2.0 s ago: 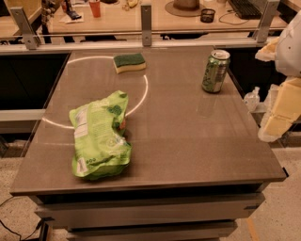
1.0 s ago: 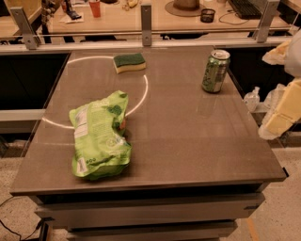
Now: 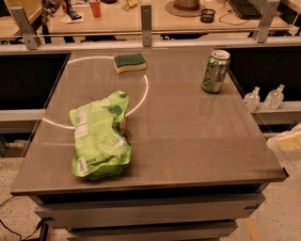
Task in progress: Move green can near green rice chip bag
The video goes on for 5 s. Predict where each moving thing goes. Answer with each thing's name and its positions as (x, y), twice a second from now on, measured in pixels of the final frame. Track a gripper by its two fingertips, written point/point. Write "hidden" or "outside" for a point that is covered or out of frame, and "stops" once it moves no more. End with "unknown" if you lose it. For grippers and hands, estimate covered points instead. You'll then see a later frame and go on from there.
white robot gripper with yellow fingers: (270, 144)/(299, 95) (269, 132)/(299, 87) (268, 119)/(299, 78) (265, 106)/(299, 70) (260, 93)/(293, 61) (255, 81)/(286, 52) (252, 76)/(282, 48) (247, 79)/(273, 53) (238, 85)/(257, 58) (228, 88)/(241, 60) (217, 87)/(230, 58)

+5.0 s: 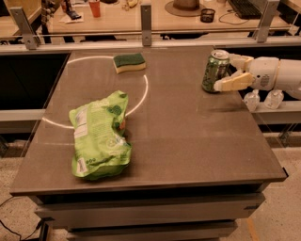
green soda can: (216, 72) (216, 72) (216, 72) (217, 70) (220, 67) (217, 68) (207, 75) (193, 84) (181, 91) (169, 96) (161, 100)
white robot gripper with yellow fingers: (217, 87)/(230, 58) (211, 83)/(223, 56) (208, 77)/(219, 58) (208, 71)/(217, 59) (211, 67)/(221, 55) (208, 68)/(217, 55) (198, 77)/(207, 61) (184, 87)/(193, 70) (172, 95)/(180, 76) (160, 100)/(167, 82) (152, 105)/(159, 86)

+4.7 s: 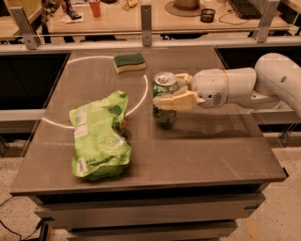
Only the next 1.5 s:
green soda can: (165, 97) (160, 101) (154, 106) (150, 108)
white robot gripper with yellow fingers: (156, 102)/(163, 83) (150, 106)/(157, 87) (145, 110)/(151, 90) (142, 112)/(148, 93)

